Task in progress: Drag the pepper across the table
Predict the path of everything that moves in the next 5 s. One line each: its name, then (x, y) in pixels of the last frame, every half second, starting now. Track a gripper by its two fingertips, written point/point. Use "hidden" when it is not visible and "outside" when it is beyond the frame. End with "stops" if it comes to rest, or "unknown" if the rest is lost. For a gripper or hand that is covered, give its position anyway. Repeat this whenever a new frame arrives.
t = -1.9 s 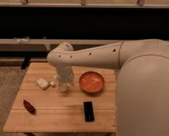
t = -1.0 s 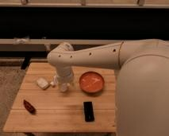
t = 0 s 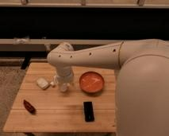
robot's right gripper: (60, 89)/(76, 88) (60, 89)/(76, 88) (60, 89)/(76, 88) (60, 89)/(76, 88) (58, 91)/(74, 88) (46, 97)/(63, 91) (34, 105)/(51, 96) (32, 110)/(48, 99) (29, 116)/(45, 103) (25, 122)/(40, 108) (25, 122)/(40, 107)

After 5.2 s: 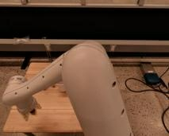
dark red pepper: (30, 107) (30, 107) (30, 107) (30, 107) (30, 107) (30, 107) (30, 107) (31, 108) (33, 108) (38, 108) (44, 108)
robot's right gripper: (25, 122)/(40, 108) (25, 122)/(40, 108) (25, 122)/(40, 108) (25, 122)/(39, 107) (23, 121)/(36, 105) (26, 119)/(38, 104) (30, 117)/(38, 107) (34, 114)/(35, 112) (36, 114)/(37, 113) (41, 114)/(42, 113) (47, 113)/(48, 112)

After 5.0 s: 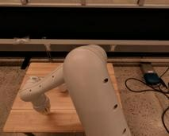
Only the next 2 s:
dark red pepper: (44, 108) (49, 109) (55, 110) (59, 111) (61, 111)
robot's right gripper: (47, 113)/(48, 112) (52, 113)/(53, 112) (56, 115)/(59, 113) (56, 121)/(69, 112) (55, 122)/(73, 110)

